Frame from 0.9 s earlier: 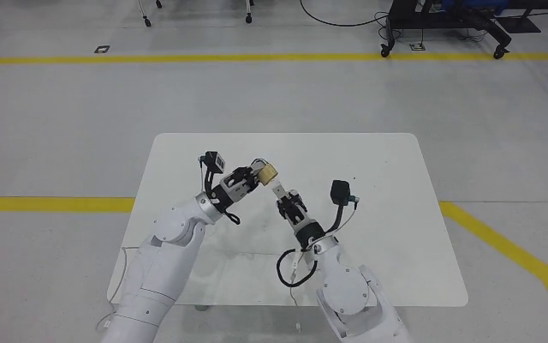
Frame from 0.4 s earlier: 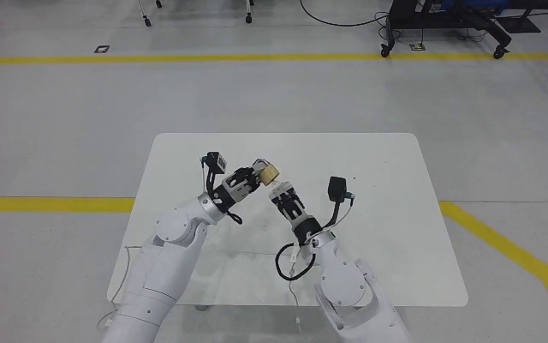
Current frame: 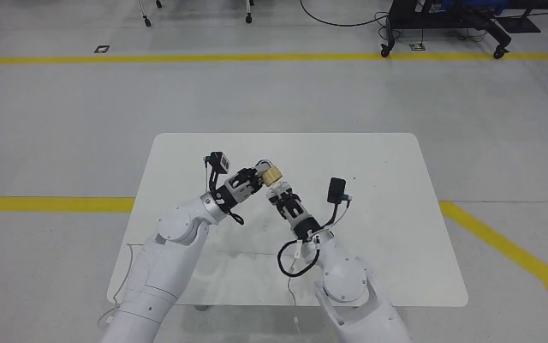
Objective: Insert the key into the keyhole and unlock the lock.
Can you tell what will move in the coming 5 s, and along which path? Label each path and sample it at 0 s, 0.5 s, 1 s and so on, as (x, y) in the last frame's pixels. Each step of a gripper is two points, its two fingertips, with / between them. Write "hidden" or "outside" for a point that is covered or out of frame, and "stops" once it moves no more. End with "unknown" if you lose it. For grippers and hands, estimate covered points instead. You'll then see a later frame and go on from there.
brass padlock: (269, 172) (267, 175) (265, 176) (264, 177) (267, 180) (271, 188) (271, 191) (269, 194) (271, 194) (273, 192) (277, 204)
silver key: (277, 185) (276, 189) (274, 190) (275, 190) (276, 192) (279, 201) (274, 205) (267, 208) (268, 208) (271, 206) (277, 218)
robot's left gripper: (273, 166)/(273, 166) (271, 167)/(271, 167) (270, 167)/(269, 167) (268, 166)/(268, 166) (270, 168)/(270, 168) (275, 175)/(275, 175) (279, 179)/(279, 179) (279, 180)/(279, 180) (281, 181)/(281, 181) (278, 185)/(279, 178) (254, 179)/(249, 165)
robot's right gripper: (272, 183)/(272, 183) (275, 184)/(275, 185) (273, 186)/(273, 186) (275, 185)/(275, 186) (296, 176)/(287, 196) (284, 183)/(288, 195) (278, 188)/(280, 192) (271, 192)/(275, 197) (269, 196)/(270, 197) (275, 195)/(276, 195) (283, 206)/(284, 207)

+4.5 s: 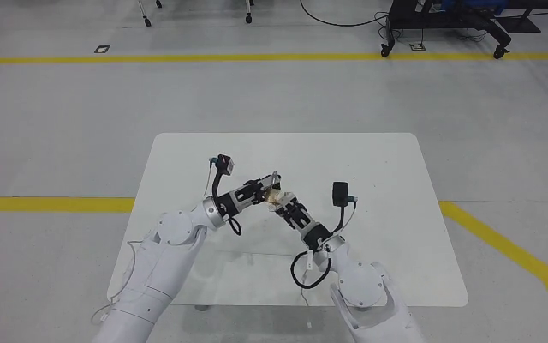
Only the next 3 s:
brass padlock: (273, 192) (277, 204) (282, 217) (286, 229) stops
silver key: (271, 206) (277, 218) (283, 230) (289, 243) stops
robot's left gripper: (278, 185)/(279, 178) (254, 179)/(249, 165) (227, 169)/(216, 156) (228, 173)/(217, 159) (202, 160)/(201, 150) (160, 163)/(196, 153) (135, 174)/(177, 162)
robot's right gripper: (275, 195)/(276, 195) (283, 206)/(284, 207) (283, 217)/(283, 217) (279, 216)/(299, 221) (323, 177)/(352, 197) (348, 175)/(391, 193) (395, 199)/(443, 220)

